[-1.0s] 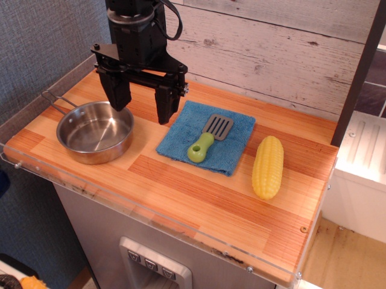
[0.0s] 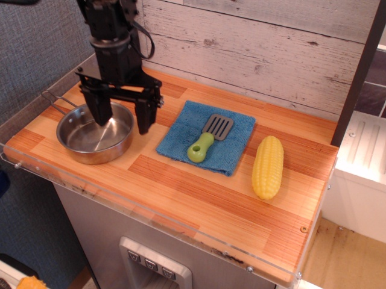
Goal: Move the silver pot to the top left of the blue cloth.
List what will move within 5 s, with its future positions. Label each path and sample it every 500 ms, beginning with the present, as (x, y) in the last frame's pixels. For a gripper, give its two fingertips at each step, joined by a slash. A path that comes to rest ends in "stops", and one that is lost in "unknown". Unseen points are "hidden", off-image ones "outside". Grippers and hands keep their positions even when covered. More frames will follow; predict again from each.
silver pot with wire handle: (95, 131) (95, 131) (95, 131) (88, 131) (86, 131) (86, 131) (89, 129) (96, 125) (103, 120) (120, 105) (131, 94)
black robot gripper: (103, 124)/(144, 133) (107, 134)/(139, 143) (115, 142)/(133, 148) (114, 138)/(123, 140) (115, 133)/(123, 134) (104, 134)/(134, 141) (105, 137)/(140, 145) (116, 127)/(138, 132) (127, 117)/(136, 119) (147, 105)/(156, 108) (159, 96)/(168, 99)

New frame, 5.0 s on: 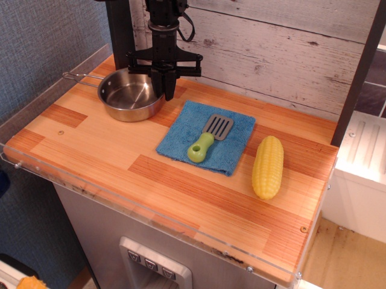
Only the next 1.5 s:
black robot gripper: (159, 96)/(168, 99) (161, 90)/(177, 92) (161, 70)/(192, 72) (156, 64)/(196, 71)

